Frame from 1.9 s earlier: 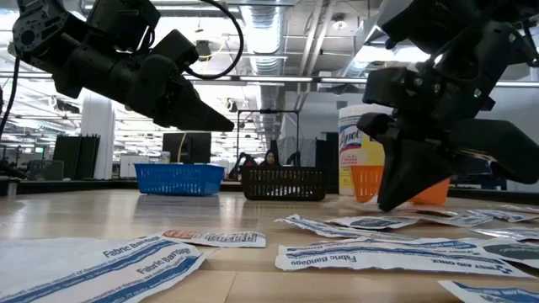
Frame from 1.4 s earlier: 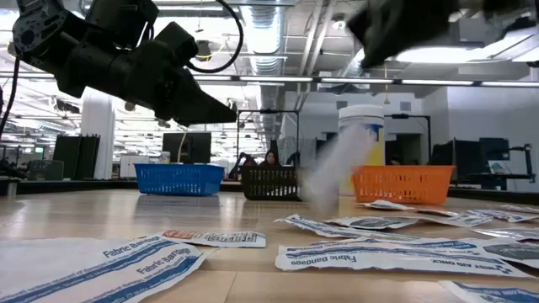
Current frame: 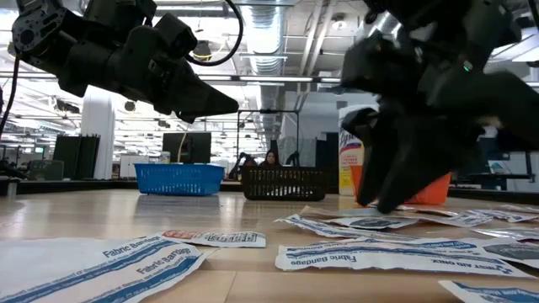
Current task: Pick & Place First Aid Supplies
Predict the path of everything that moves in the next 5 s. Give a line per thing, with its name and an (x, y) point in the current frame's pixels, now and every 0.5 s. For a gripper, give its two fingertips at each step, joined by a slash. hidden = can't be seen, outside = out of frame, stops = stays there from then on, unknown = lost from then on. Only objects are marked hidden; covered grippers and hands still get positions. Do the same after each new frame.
long white bandage packet: (347, 213) (341, 211) (349, 213) (349, 213) (349, 213) (349, 213) (349, 170) (320, 33) (295, 30) (269, 37) (254, 49)
white and blue bandage packet: (446, 219) (428, 215) (424, 214) stops
robot's left gripper: (236, 106)/(234, 104) (236, 106)/(234, 104) (236, 106)/(234, 104) (236, 105)/(235, 103) (236, 105)/(235, 103) (236, 105)/(235, 103) (236, 105)/(235, 103) (238, 75)/(235, 72) (254, 66)/(247, 57) (247, 57)/(233, 45) (246, 48)/(231, 36)
robot's right gripper: (386, 216)/(367, 208) (377, 219)/(374, 218) (357, 127)/(357, 127) (361, 155)/(358, 155) (379, 216)/(362, 209) (376, 237)/(367, 234) (364, 180)/(364, 180) (321, 37)/(321, 37) (270, 64)/(270, 64) (268, 55)/(268, 55) (258, 60)/(258, 60)

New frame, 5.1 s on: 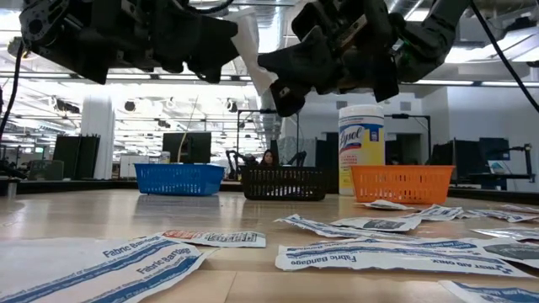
long white bandage packet: (252, 51) (252, 60) (246, 88) (251, 78) (252, 82) (251, 86) (250, 90) (242, 101) (233, 111) (193, 121) (185, 155)
robot's left gripper: (247, 40)/(233, 28) (246, 41)/(246, 41) (243, 71)/(243, 71) (249, 60)/(249, 60) (250, 65)/(250, 65) (250, 69)/(250, 69) (248, 74)/(248, 74) (247, 83)/(247, 82) (242, 93)/(242, 93) (195, 109)/(195, 109) (188, 154)/(188, 155)
robot's right gripper: (257, 61)/(257, 61) (253, 65)/(251, 67) (258, 66)/(247, 81) (246, 78)/(241, 90) (246, 91)/(246, 92) (253, 109)/(252, 110) (256, 112)/(256, 112) (257, 113)/(257, 113) (262, 129)/(261, 131) (260, 124)/(258, 127) (260, 124)/(258, 127)

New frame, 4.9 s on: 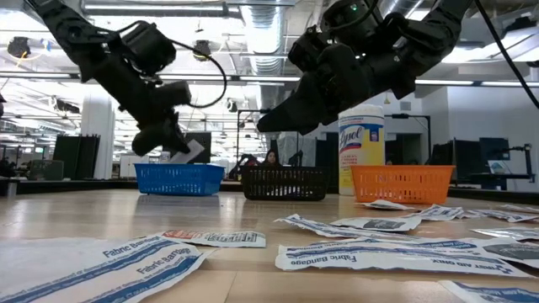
small white and red ointment packet: hidden hidden hidden hidden hidden hidden hidden hidden (54, 210) (61, 208) (98, 203)
robot's left gripper: (188, 151)/(188, 151) (195, 157)/(194, 160) (214, 136)/(212, 139) (174, 108)/(164, 100) (15, 168)/outside outside outside outside (74, 175)/(73, 174) (61, 212)/(43, 215) (85, 212)/(84, 212)
robot's right gripper: (260, 124)/(258, 127) (260, 124)/(258, 127) (261, 126)/(259, 129) (266, 113)/(259, 117) (264, 103)/(251, 111) (266, 112)/(255, 119) (265, 111)/(254, 118) (265, 111)/(254, 118) (262, 104)/(252, 112) (266, 112)/(255, 119) (266, 111)/(255, 118)

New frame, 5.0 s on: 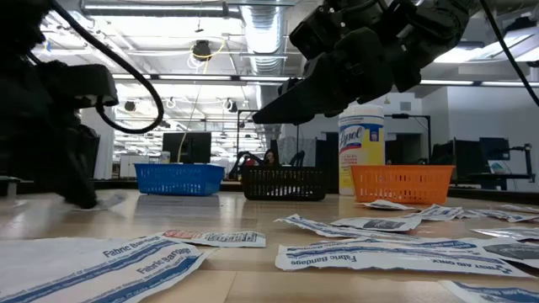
small white and red ointment packet: (98, 203) (199, 148) (233, 123) (245, 124) (249, 129) (253, 135) (255, 139) (257, 142) (250, 129) (253, 134) (266, 123)
robot's left gripper: (85, 212)/(84, 212) (194, 149)/(194, 149) (224, 126)/(224, 126) (241, 126)/(241, 126) (245, 124)/(245, 124) (244, 124)/(246, 126) (251, 130)/(253, 129) stops
robot's right gripper: (266, 111)/(255, 118) (249, 99)/(247, 109) (245, 105)/(250, 117) (246, 108)/(251, 116) (251, 119)/(252, 120) (255, 127)/(255, 127) (257, 131)/(257, 131) (260, 136)/(260, 136) (254, 121)/(254, 121) (258, 130)/(258, 130) (266, 128)/(266, 128)

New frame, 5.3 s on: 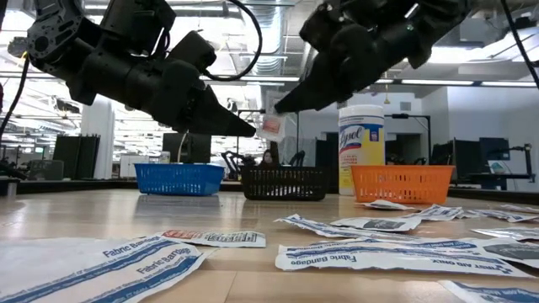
small white and red ointment packet: (274, 116) (259, 131) (259, 131) (260, 134) (261, 137) (262, 139) (263, 139) (261, 135) (270, 131) (297, 128) (324, 125)
robot's left gripper: (252, 131)/(252, 131) (252, 132)/(251, 130) (252, 131)/(251, 131) (252, 132)/(252, 132) (251, 134)/(251, 134) (248, 143)/(247, 141) (249, 143)/(247, 139) (251, 137)/(250, 133) (251, 134)/(251, 133) stops
robot's right gripper: (276, 110)/(276, 110) (260, 123)/(260, 123) (261, 124)/(261, 124) (268, 138)/(268, 138) (275, 148)/(275, 148) (268, 132)/(267, 132) (270, 137)/(270, 137) (267, 134)/(267, 134) (265, 131)/(265, 131) (270, 139)/(270, 139) (291, 125)/(291, 125)

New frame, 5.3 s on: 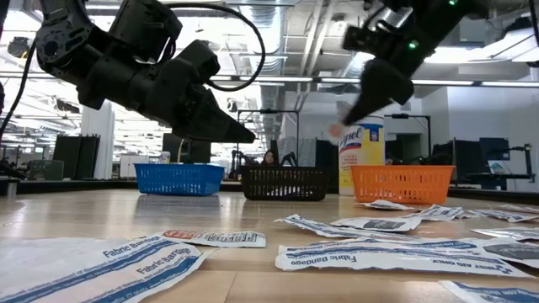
orange plastic basket: (401, 184) (401, 184) (401, 184) (401, 184) (401, 184) (384, 184) (373, 182) (371, 179) (371, 184) stops
small white packet: (386, 205) (386, 205) (386, 205) (386, 205) (386, 205) (381, 205) (378, 205) stops
robot's right gripper: (347, 123)/(347, 123) (395, 151)/(396, 151) (377, 147)/(381, 146) (387, 133)/(387, 134) (411, 158)/(413, 163) (393, 205)/(398, 207) (380, 190)/(385, 194) (377, 205)/(382, 208) (375, 200)/(381, 203) (376, 200)/(382, 202) (378, 217)/(382, 218)

